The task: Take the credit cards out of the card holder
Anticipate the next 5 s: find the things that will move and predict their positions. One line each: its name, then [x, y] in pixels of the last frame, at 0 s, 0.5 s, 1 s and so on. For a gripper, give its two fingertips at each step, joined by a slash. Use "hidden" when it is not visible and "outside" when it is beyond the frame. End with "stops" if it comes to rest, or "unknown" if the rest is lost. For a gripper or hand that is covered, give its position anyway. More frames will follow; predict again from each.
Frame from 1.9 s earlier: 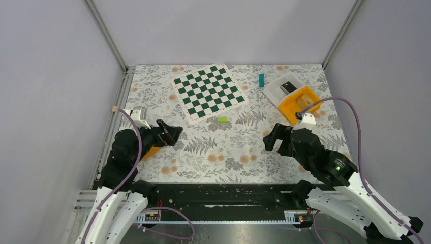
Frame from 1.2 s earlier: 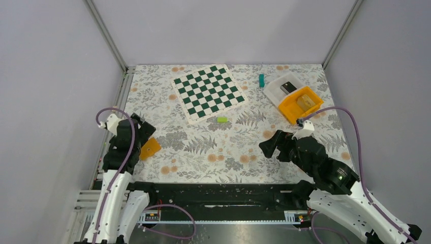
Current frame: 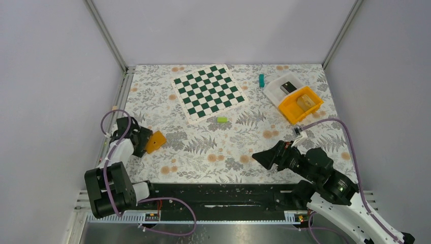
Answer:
orange card holder: [154, 142] [162, 134] [162, 133] [164, 133] [177, 129] [178, 129] [178, 129] [190, 138] [213, 150] [225, 152] [228, 153]
robot's left gripper: [146, 150]/[151, 136] [172, 149]/[179, 138] [143, 135]/[153, 121] [154, 136]/[162, 127] [178, 145]/[183, 142] [158, 128]/[165, 121] [162, 119]/[169, 113] [183, 131]/[190, 127] [210, 146]/[217, 145] [211, 134]/[219, 131] [191, 145]/[200, 140]
robot's right gripper: [252, 155]/[262, 153] [250, 155]/[261, 154] [248, 153]/[258, 154] [247, 153]/[257, 154] [248, 158]/[259, 159] [249, 157]/[260, 159] [250, 153]/[260, 155] [254, 151]/[268, 152] [249, 153]/[260, 153] [241, 156]/[251, 154] [232, 152]/[240, 149]

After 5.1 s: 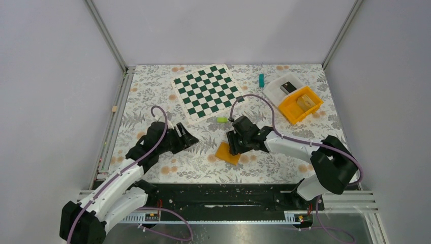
orange card holder: [228, 153] [228, 153] [226, 156] [224, 159] [226, 158] [226, 163] [230, 159] stops
robot's left gripper: [189, 144]/[198, 140] [187, 152]/[196, 147] [188, 154]/[197, 150] [192, 157]/[201, 153] [199, 158]/[208, 154] [205, 161]/[214, 158] [207, 163]/[216, 161] [211, 164]/[219, 162] [211, 162]/[219, 161] stops
robot's right gripper: [230, 152]/[238, 149] [225, 152]/[233, 149] [230, 149]/[230, 149] [229, 154]/[229, 154] [229, 154]/[229, 154] [231, 157]/[231, 157] [246, 148]/[246, 148] [248, 152]/[248, 152] [249, 156]/[249, 156] stops

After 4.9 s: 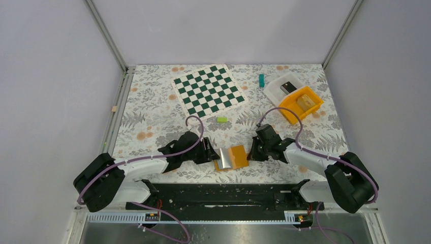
robot's left gripper: [213, 159]/[219, 157] [212, 159]/[218, 157] [212, 159]/[216, 157] [215, 160]/[216, 160] [219, 157]/[219, 157] [222, 158]/[222, 158] [221, 161]/[221, 160] [221, 161]/[221, 161] [219, 162]/[219, 162] stops
robot's right gripper: [248, 158]/[248, 158] [248, 158]/[248, 158] [248, 158]/[248, 158] [247, 158]/[247, 158] [247, 155]/[252, 156] [237, 153]/[246, 154] [228, 159]/[239, 160] [228, 159]/[237, 159] [238, 159]/[245, 159] [237, 153]/[242, 153] [222, 157]/[225, 157]

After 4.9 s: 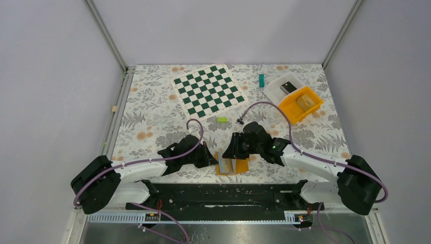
robot's right gripper: [223, 156]/[225, 156] [225, 161]/[229, 161] [228, 165]/[232, 166] [227, 164]/[231, 165] [227, 163]/[231, 163] [227, 163]/[231, 164] [227, 163]/[229, 163] [230, 161]/[230, 161] stops

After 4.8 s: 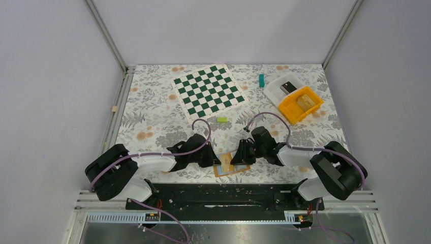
gold credit card: [227, 162] [227, 162] [232, 161] [235, 159] [236, 154] [235, 151] [233, 152] [231, 158] [230, 167] [232, 172] [232, 173]
robot's left gripper: [220, 163]/[220, 163] [219, 163]/[220, 163] [219, 163]/[220, 162] [218, 163]/[220, 162] [213, 164]/[220, 162] [224, 159]/[230, 157] [231, 156]/[231, 156] [227, 161]/[227, 161] [225, 173]/[225, 173] stops
robot's right gripper: [231, 163]/[233, 163] [230, 161]/[230, 161] [235, 161]/[235, 161] [241, 157]/[241, 157] [244, 156]/[244, 156] [239, 151]/[239, 151] [238, 152]/[238, 152] [240, 142]/[244, 141] [234, 154]/[237, 152] [230, 162]/[233, 159] [230, 166]/[232, 163]

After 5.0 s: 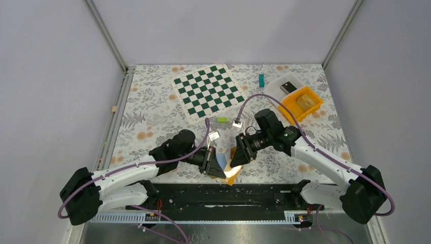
gold credit card: [232, 173] [233, 158] [282, 116] [306, 101] [311, 101] [308, 101] [306, 100] [306, 99] [306, 102] hidden [306, 102]
robot's left gripper: [226, 176]/[226, 176] [215, 163]/[226, 168] [190, 138]/[208, 145] [179, 136]/[199, 143] [178, 138]/[198, 146] [177, 137]/[197, 144] [176, 137]/[196, 144] [176, 137]/[196, 144] [176, 137]/[196, 144] [182, 141]/[201, 147] [171, 142]/[189, 138]
robot's right gripper: [230, 166]/[232, 164] [237, 149]/[237, 149] [287, 107]/[287, 107] [319, 98]/[319, 98] [320, 100]/[320, 100] [315, 98]/[315, 98] [314, 97]/[314, 97] [317, 93]/[318, 97] [326, 94]/[327, 98] [290, 101]/[293, 106] [237, 145]/[242, 146]

